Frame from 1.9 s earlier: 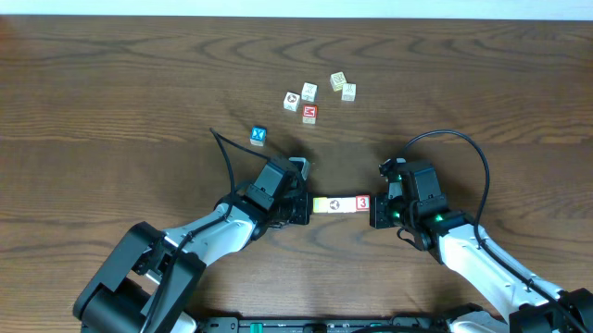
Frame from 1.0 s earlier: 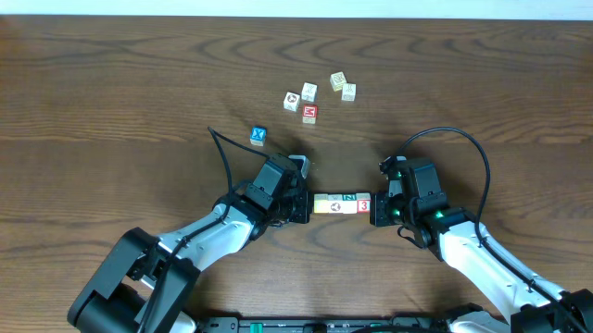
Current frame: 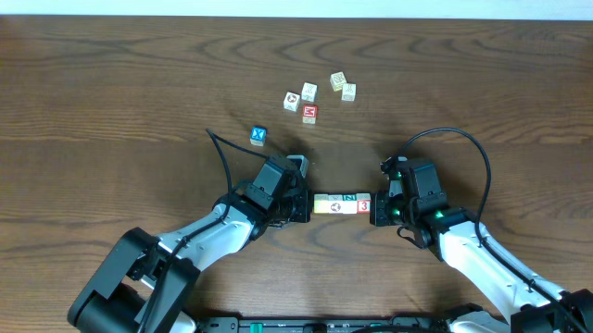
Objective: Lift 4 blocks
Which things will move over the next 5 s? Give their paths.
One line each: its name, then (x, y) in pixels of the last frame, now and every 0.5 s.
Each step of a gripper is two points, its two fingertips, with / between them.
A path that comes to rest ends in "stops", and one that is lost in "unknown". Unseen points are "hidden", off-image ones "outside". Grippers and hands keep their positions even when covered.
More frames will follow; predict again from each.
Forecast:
robot's left gripper: (313, 201)/(314, 201) (314, 200)/(315, 200) (314, 201)/(315, 201) (315, 197)/(316, 197) (315, 196)/(316, 196) (314, 196)/(316, 196) (315, 193)/(316, 193) stops

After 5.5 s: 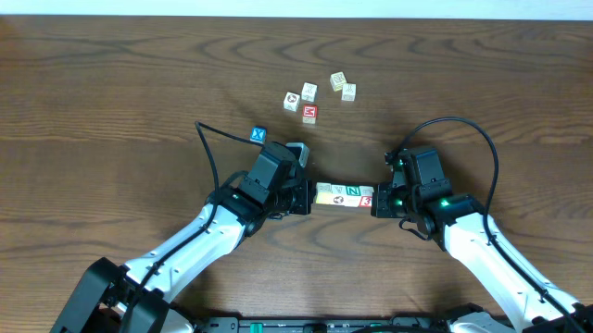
red 3 block: (366, 197) (366, 198) (366, 195) (366, 195) (366, 194) (367, 192) (367, 191) (367, 190) (367, 187) stops

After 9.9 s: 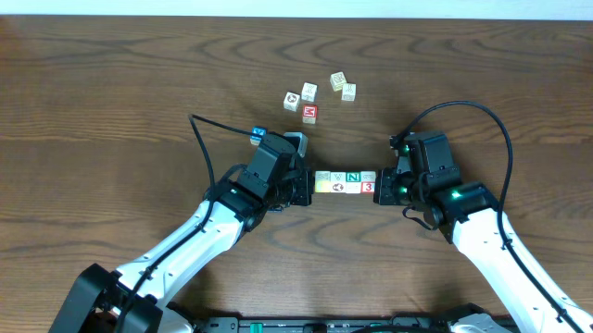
yellow-faced block: (322, 181) (322, 181) (322, 182) (322, 184) (322, 186) (321, 188) (320, 189) stops

